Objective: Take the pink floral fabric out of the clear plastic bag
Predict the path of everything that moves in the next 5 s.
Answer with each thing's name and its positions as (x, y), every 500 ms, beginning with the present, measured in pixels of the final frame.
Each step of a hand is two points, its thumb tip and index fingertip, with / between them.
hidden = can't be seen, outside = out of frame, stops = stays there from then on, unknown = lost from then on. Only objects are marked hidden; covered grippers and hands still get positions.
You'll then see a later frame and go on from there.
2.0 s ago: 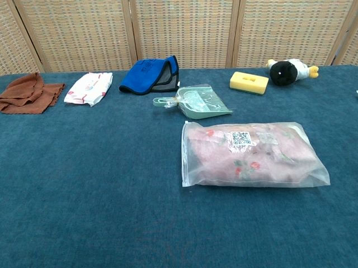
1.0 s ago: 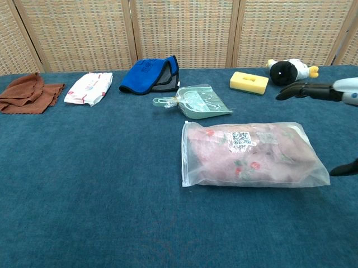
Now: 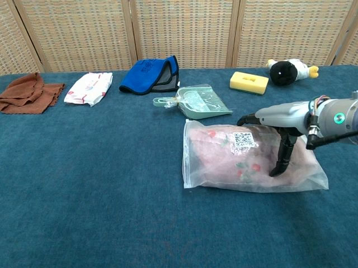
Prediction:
clear plastic zip bag: (252, 157) (257, 154) (222, 113) (188, 113) (171, 104) (164, 99) (159, 100) (157, 100) (162, 106) (159, 131) (173, 119)
pink floral fabric: (253, 156) (257, 153) (223, 112) (190, 112) (174, 104) (166, 99) (162, 99) (159, 100) (164, 106) (162, 129) (174, 118)
left robot hand: outside outside outside (57, 88)/(78, 49) (86, 90)/(106, 59) (91, 91)/(117, 60) (100, 86)/(128, 58) (104, 89)/(131, 66) (109, 97)/(134, 75) (122, 124)/(137, 106) (141, 110)/(148, 91)
right robot hand: (271, 175)/(238, 125) (268, 162)/(243, 128) (230, 126)/(219, 84) (200, 124)/(187, 80) (183, 116)/(173, 74) (176, 112)/(167, 69) (172, 113)/(163, 69) (169, 113)/(160, 69) (175, 117)/(165, 74) (215, 135)/(181, 84) (279, 131)/(243, 74)

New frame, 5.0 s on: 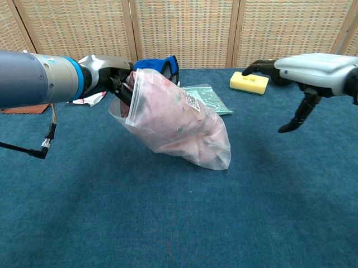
clear plastic zip bag: (173, 119) (173, 94) (196, 75) (211, 65) (216, 64) (216, 61) (216, 60) (219, 60) (218, 61) (241, 70) (281, 103)
pink floral fabric: (174, 118) (173, 91) (195, 69) (209, 58) (213, 58) (214, 56) (214, 56) (216, 56) (214, 58) (175, 63) (98, 95)
left robot hand: (141, 110)/(148, 91) (150, 69)/(157, 51) (179, 39)/(183, 27) (194, 15)/(197, 8) (197, 15)/(200, 8) (200, 13)/(202, 7) (203, 12)/(204, 6) (202, 14)/(204, 7) (191, 25)/(193, 16) (135, 36)/(137, 29) (74, 45)/(70, 44)
right robot hand: (279, 131)/(243, 74) (301, 156)/(264, 104) (284, 166)/(258, 126) (274, 160)/(262, 125) (262, 140)/(260, 110) (251, 130)/(258, 103) (247, 122)/(256, 103) (249, 113)/(256, 102) (256, 109)/(260, 100) (295, 95)/(295, 85) (346, 83)/(337, 70)

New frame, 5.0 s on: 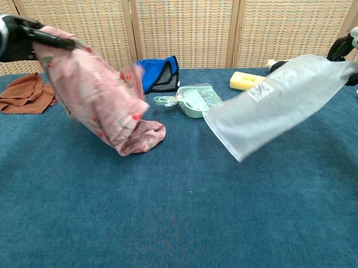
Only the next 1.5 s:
clear plastic zip bag: (281, 103) (282, 113) (282, 135) (282, 136)
pink floral fabric: (98, 95) (64, 103) (52, 126) (51, 129)
left robot hand: (74, 45)/(70, 44) (31, 55)/(27, 51) (1, 43)/(0, 11) outside
right robot hand: (346, 83)/(337, 70) (348, 87)/(326, 64) (357, 73)/(335, 37) outside

